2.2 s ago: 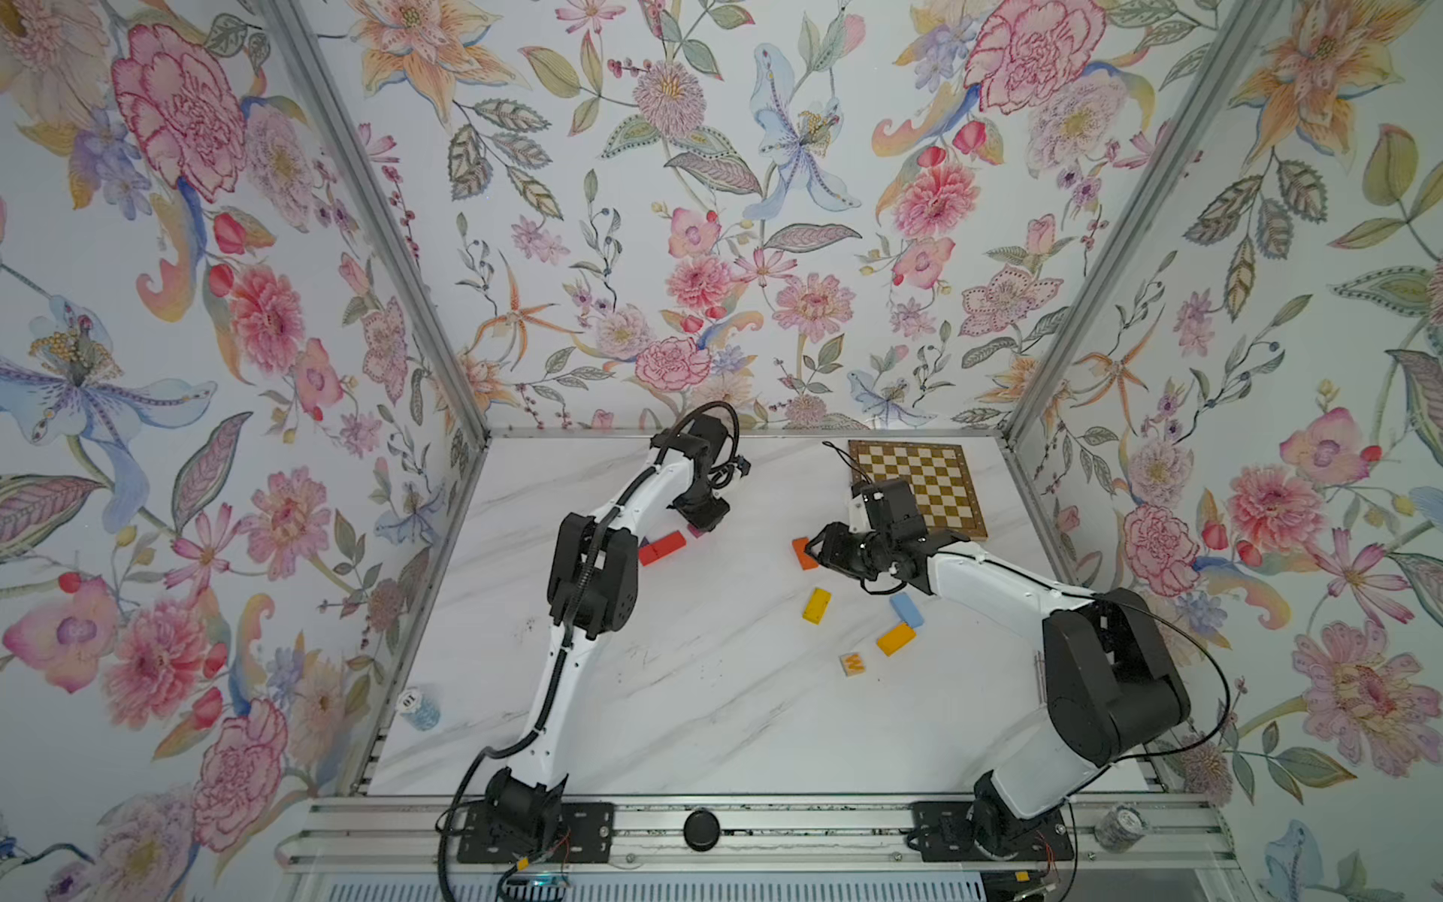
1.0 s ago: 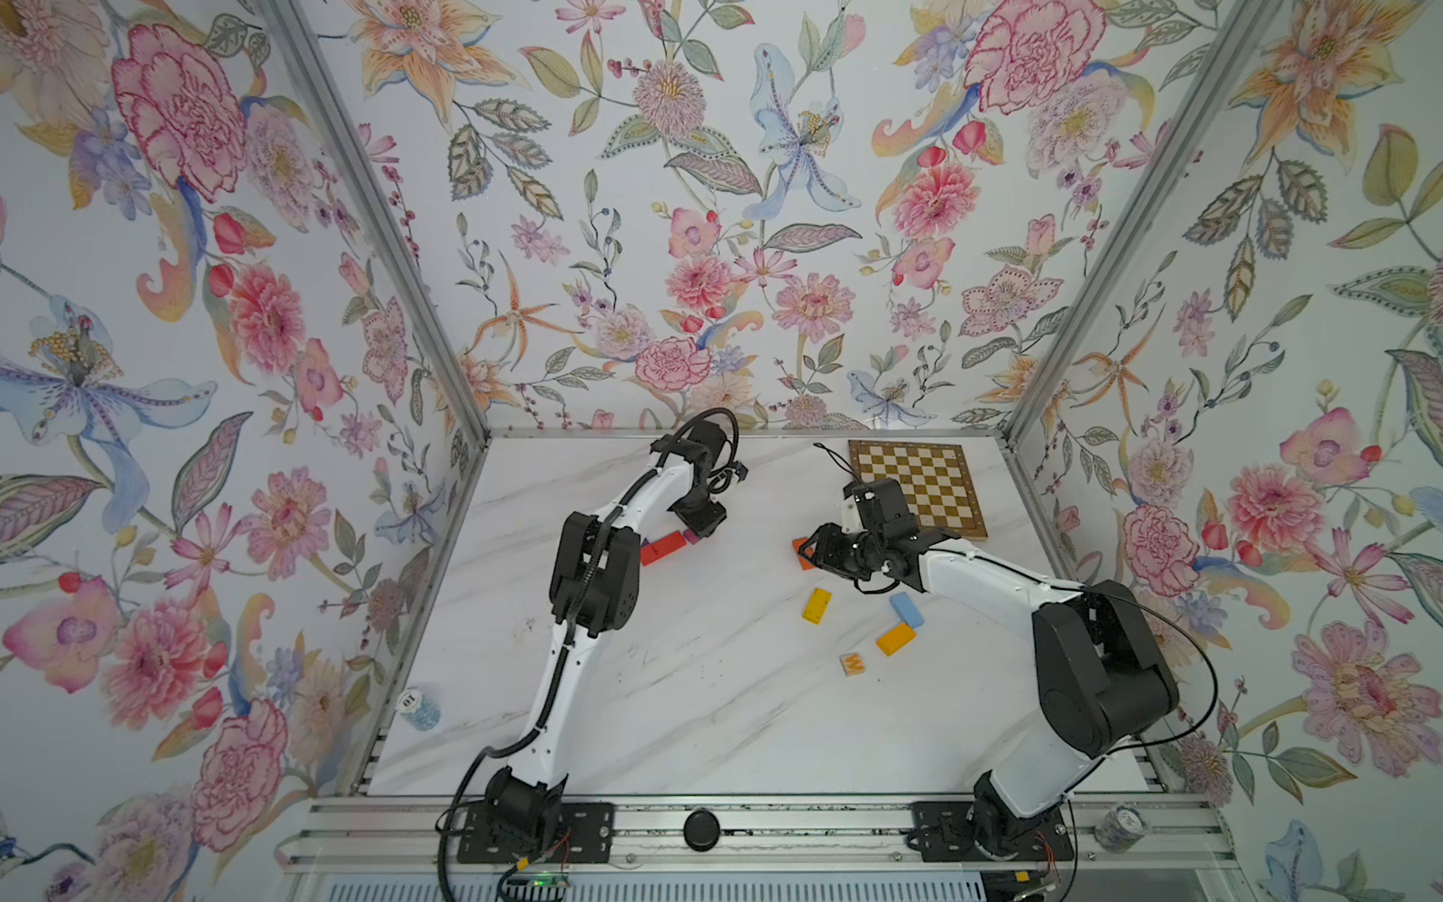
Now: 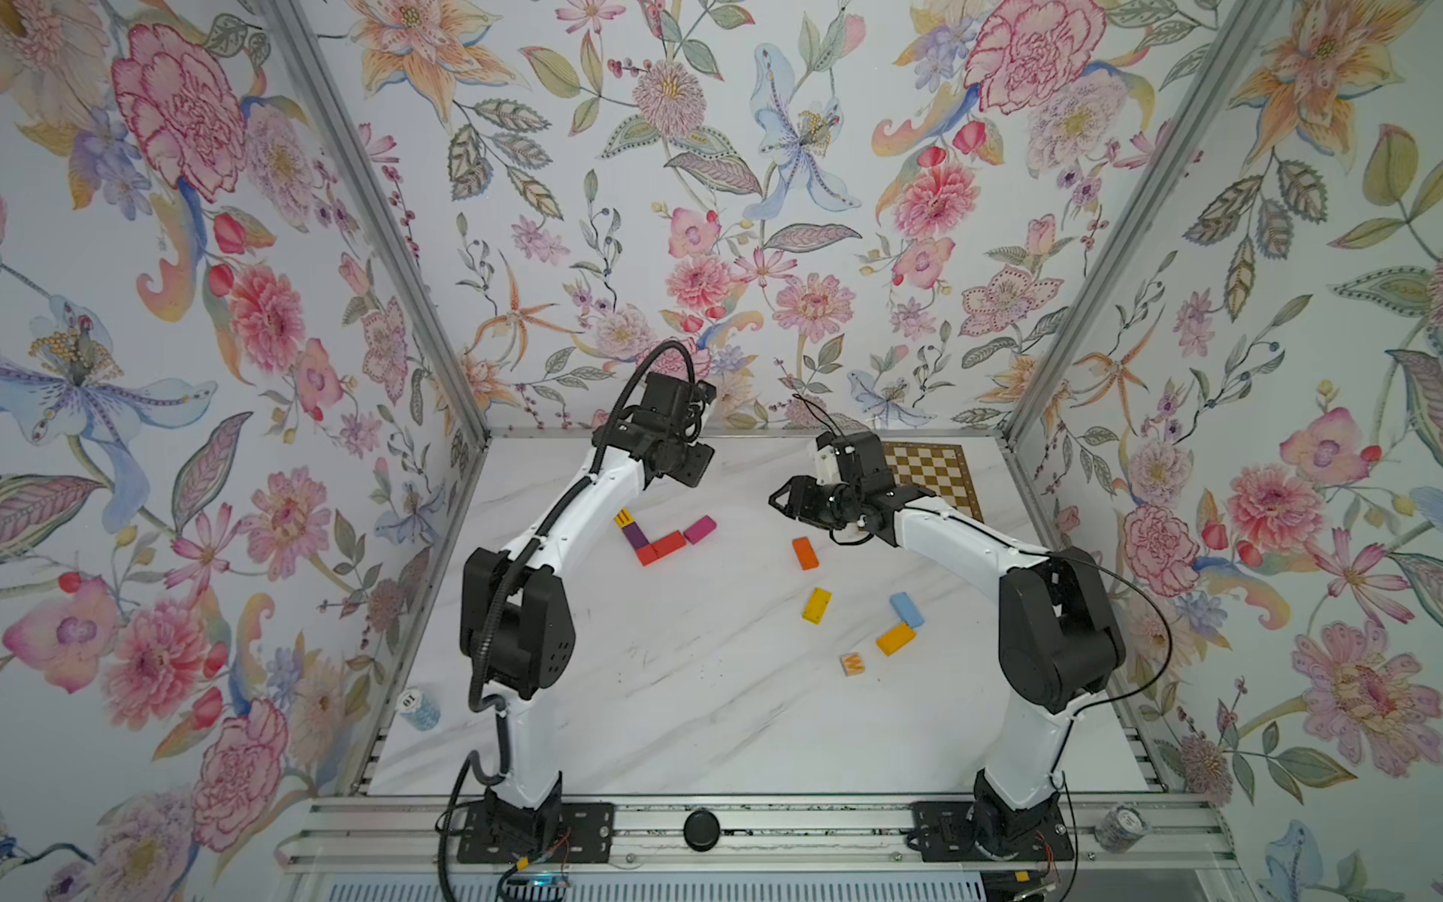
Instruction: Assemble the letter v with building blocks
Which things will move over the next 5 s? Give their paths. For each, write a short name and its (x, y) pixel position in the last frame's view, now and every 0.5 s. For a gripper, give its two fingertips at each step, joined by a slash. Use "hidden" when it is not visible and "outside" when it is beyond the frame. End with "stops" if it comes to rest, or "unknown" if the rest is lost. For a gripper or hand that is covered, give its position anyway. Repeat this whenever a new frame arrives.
robot's left gripper: (674, 447)/(702, 462) (639, 480)/(670, 477) (612, 496)/(643, 490) (606, 511)/(638, 505) (605, 513)/(637, 506) (605, 516)/(637, 509) (605, 519)/(638, 512) stops
robot's right gripper: (770, 500)/(789, 507) (724, 500)/(742, 506) (701, 506)/(719, 513) (689, 512)/(709, 519) (693, 511)/(714, 518) (697, 518)/(713, 522) (701, 522)/(712, 525) (699, 523)/(714, 527) (714, 532)/(729, 536) (708, 538)/(711, 538) (703, 541)/(705, 542)

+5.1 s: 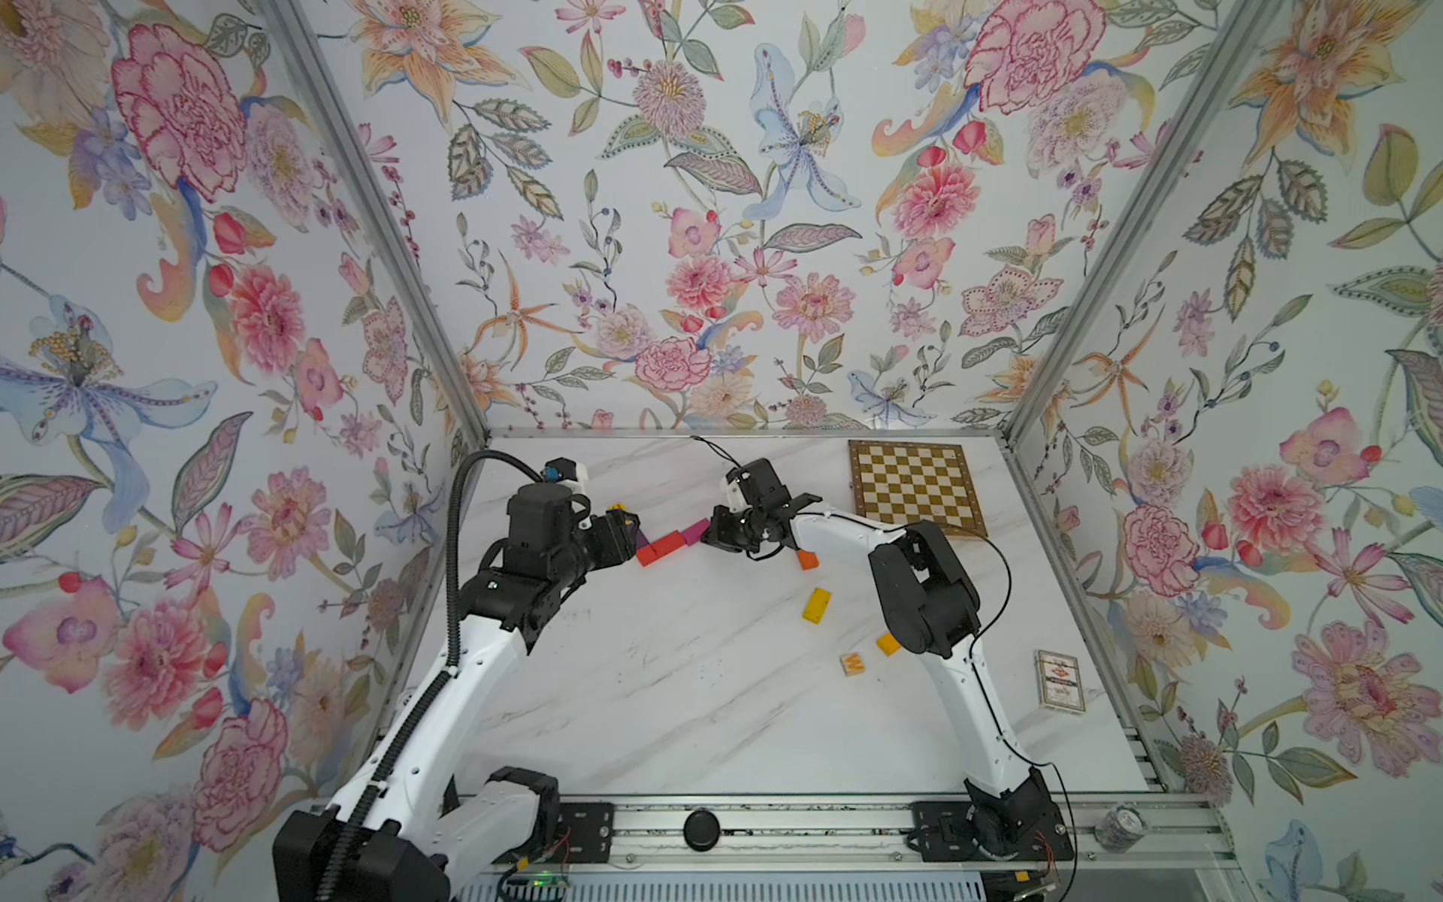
robot's left gripper: (606, 528)/(638, 520) (603, 527)/(635, 519) (602, 526)/(634, 518) (601, 528)/(634, 520) (601, 529)/(634, 521) (599, 529)/(631, 520) (599, 529)/(631, 521) (599, 531)/(631, 523) (602, 551)/(624, 545) (604, 598)/(612, 596) (608, 584)/(620, 579)
robot's right gripper: (701, 538)/(704, 539) (699, 541)/(701, 542) (694, 540)/(697, 541) (700, 546)/(705, 547) (726, 525)/(737, 530) (705, 510)/(717, 516) (700, 512)/(712, 518) (689, 518)/(699, 523) (690, 513)/(703, 520) (697, 514)/(709, 520) (713, 508)/(726, 515)

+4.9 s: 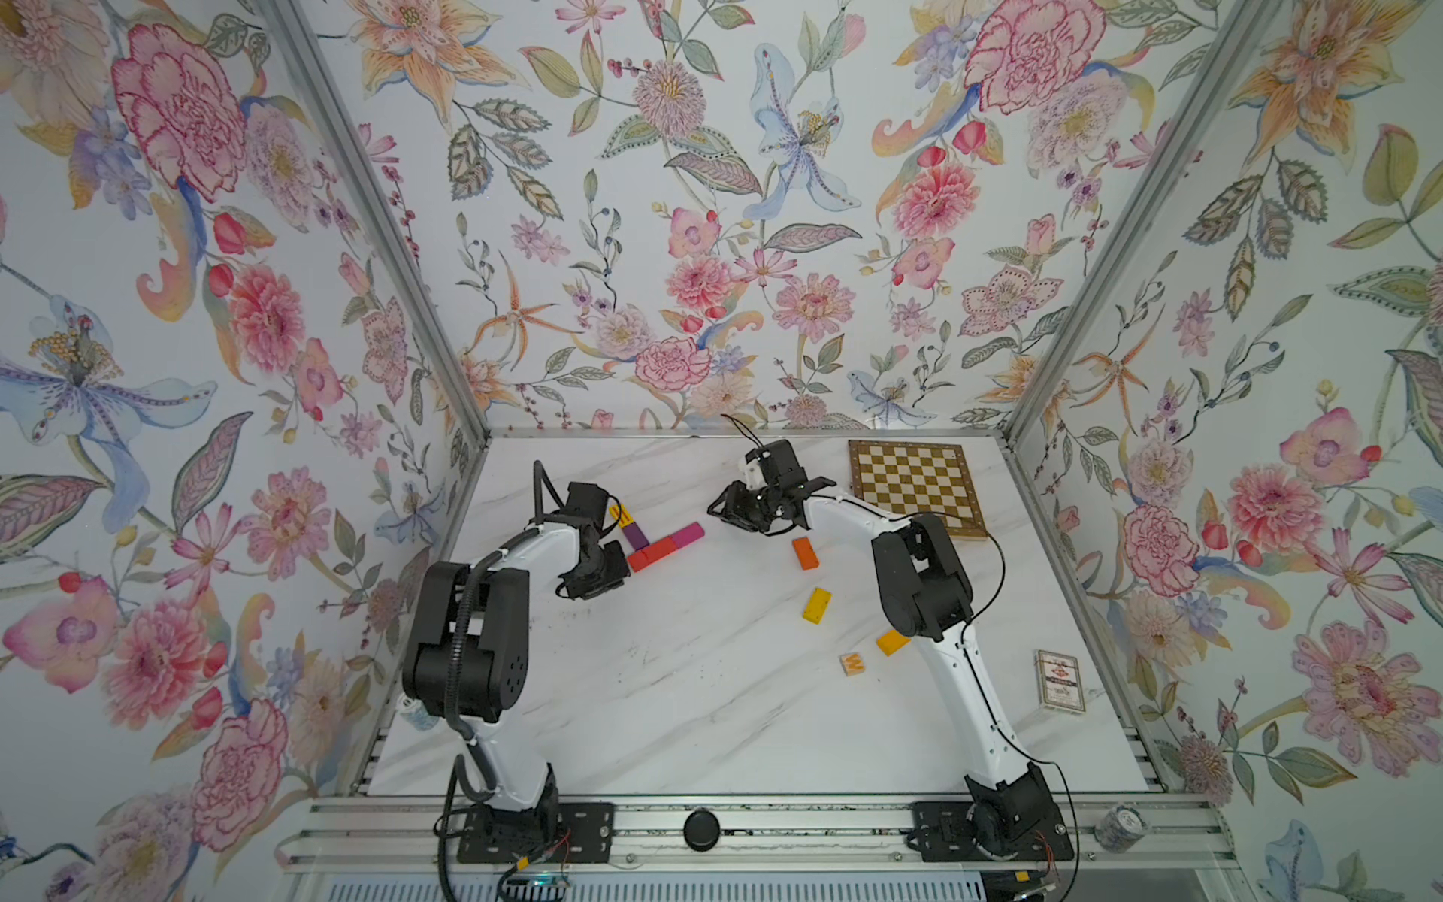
robot's left gripper: (606, 587)/(617, 583) (609, 578)/(625, 571) (610, 576)/(628, 567) (612, 574)/(632, 564) (615, 571)/(635, 560) (617, 568)/(637, 556) (617, 568)/(639, 555) (613, 522)/(634, 508) (610, 496)/(632, 483) (623, 510)/(645, 498) (628, 512)/(650, 500)
robot's right gripper: (708, 510)/(721, 516) (716, 509)/(729, 516) (717, 511)/(730, 517) (718, 511)/(730, 518) (718, 510)/(731, 517) (718, 511)/(731, 517) (720, 510)/(732, 516) (732, 480)/(747, 487) (791, 501)/(816, 505) (793, 538)/(820, 539) (790, 552)/(812, 551)

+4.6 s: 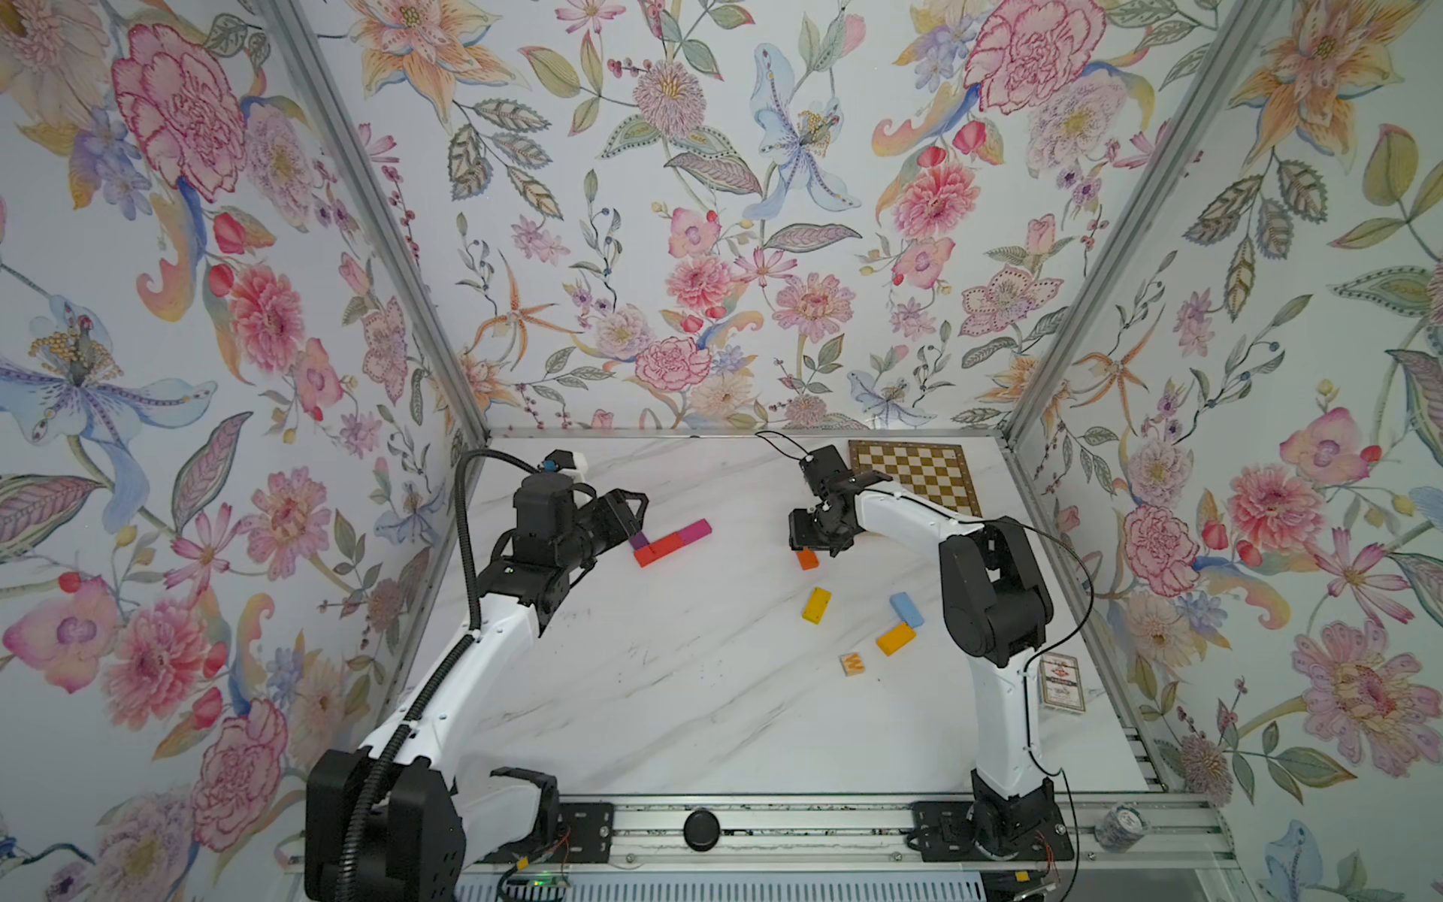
dark orange block: (805, 552) (802, 556) (799, 560) (779, 568) (747, 580) (715, 591) stops
robot's left gripper: (625, 511)/(647, 499) (628, 512)/(650, 501) (630, 514)/(652, 502) (628, 520)/(650, 508) (628, 523)/(650, 511) (625, 524)/(647, 512) (624, 524)/(647, 512) (624, 526)/(648, 514) (636, 547)/(658, 536) (648, 553)/(670, 544) (649, 558)/(671, 548)
robot's right gripper: (791, 542)/(818, 543) (792, 552)/(811, 552) (795, 556)/(808, 555) (760, 568)/(772, 564) (719, 585)/(731, 580) (706, 593)/(720, 587) (702, 595)/(723, 585) (689, 579)/(719, 567) (722, 557)/(753, 549) (801, 572)/(831, 576) (803, 588)/(833, 594)

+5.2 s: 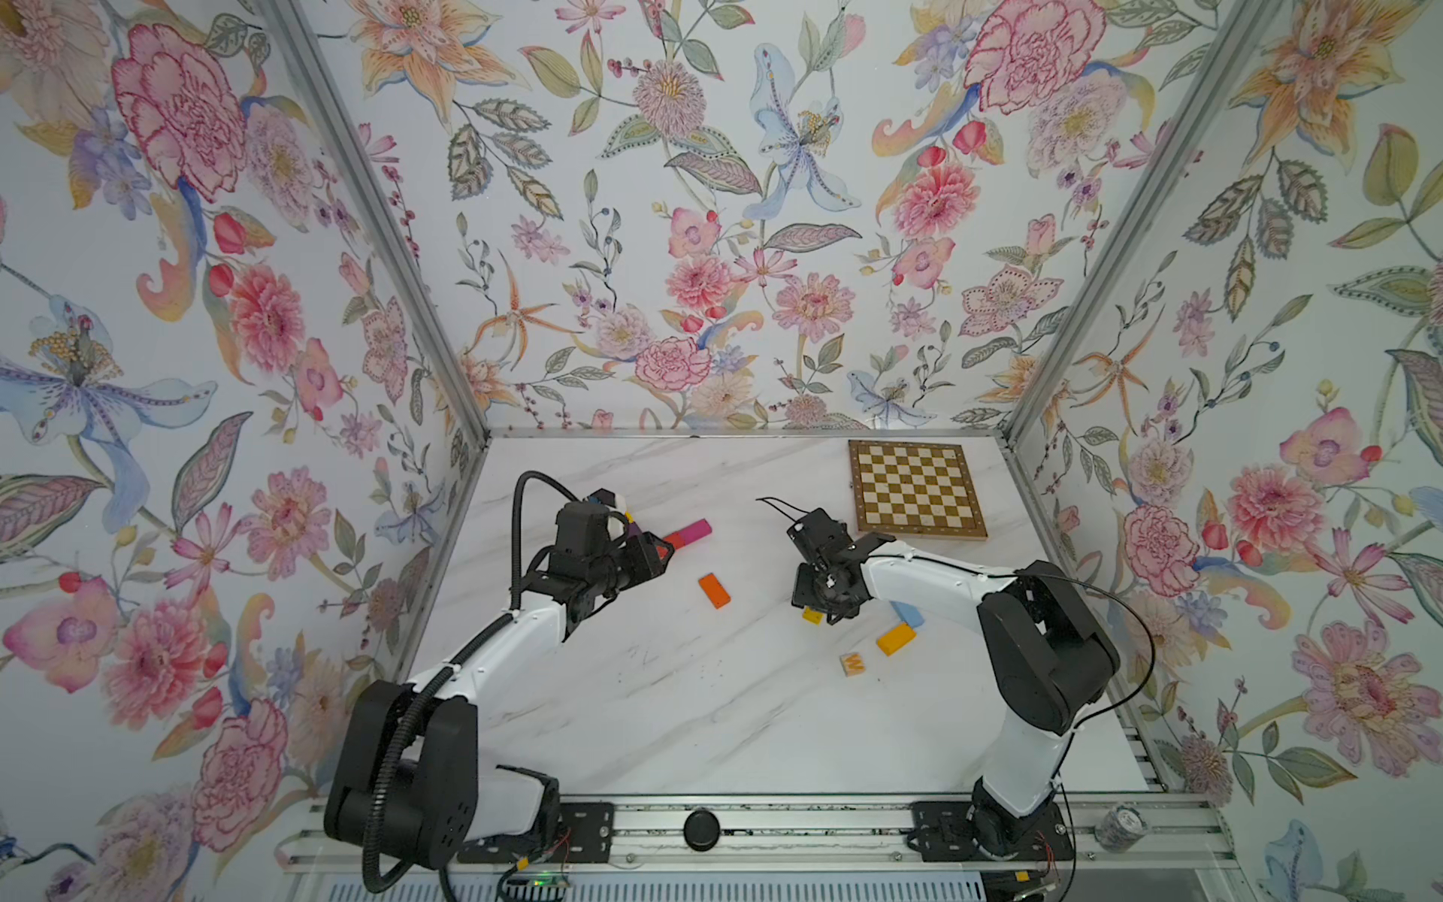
robot's right gripper: (801, 596)/(831, 603) (810, 609)/(823, 612) (784, 602)/(798, 602) (736, 632)/(748, 626) (737, 632)/(748, 626) (734, 626)/(746, 619) stops

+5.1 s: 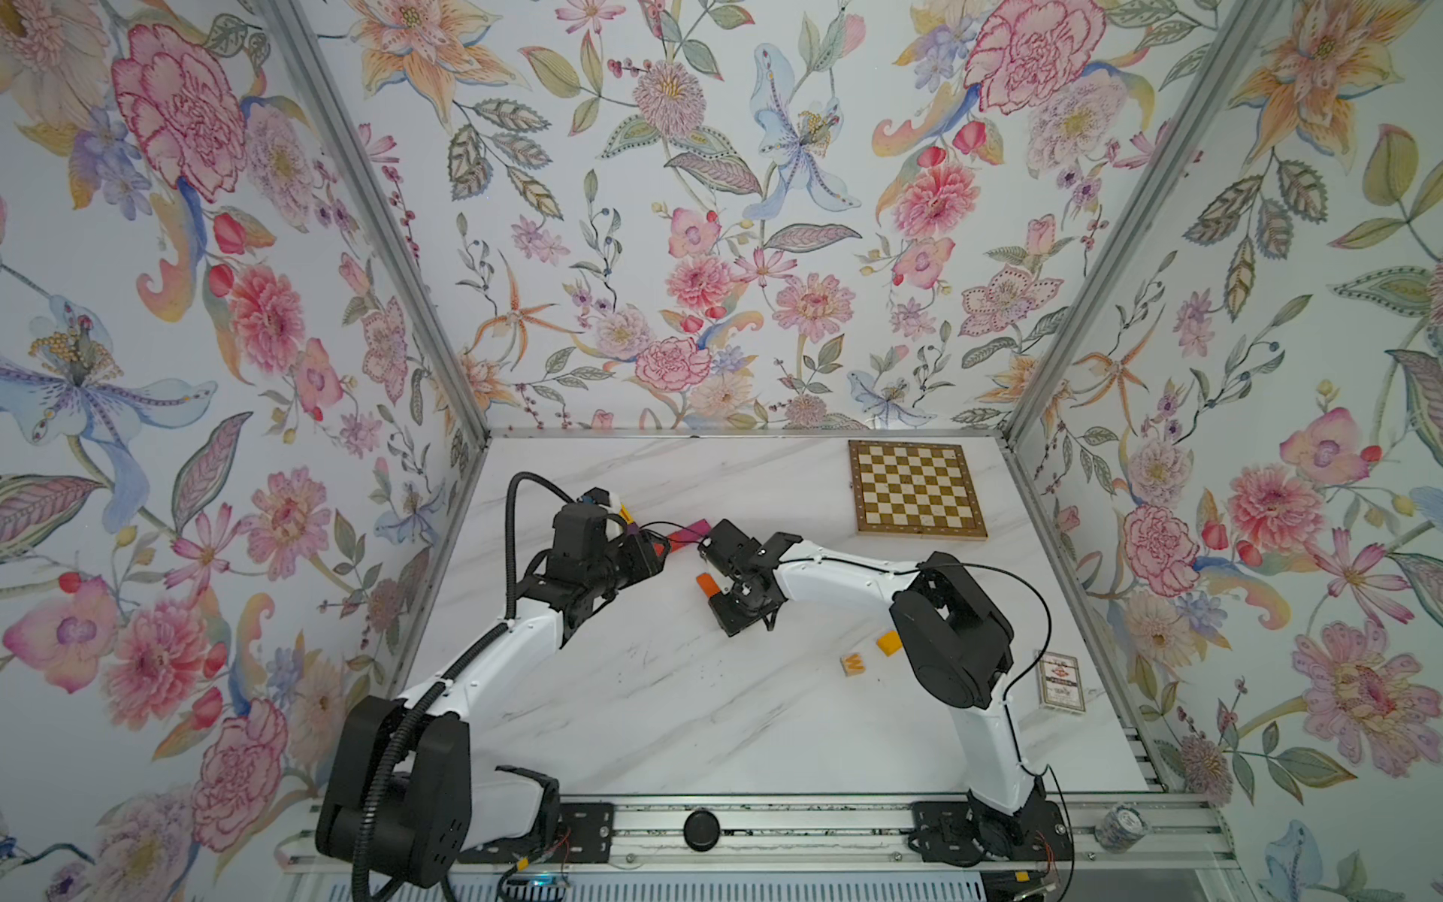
robot's left gripper: (648, 555)/(670, 545) (646, 552)/(668, 543) (641, 552)/(664, 542) (699, 537)/(726, 535) (806, 594)/(830, 612) (837, 638)/(855, 663) (847, 650)/(863, 676) (844, 654)/(856, 673) (847, 653)/(857, 667) (836, 635)/(849, 648) (776, 645)/(793, 652)
robot's right gripper: (722, 624)/(743, 612) (720, 616)/(752, 600) (716, 551)/(757, 539) (801, 485)/(839, 491) (854, 486)/(889, 499) (887, 495)/(919, 513) (900, 497)/(931, 516) (917, 499)/(946, 520) stops

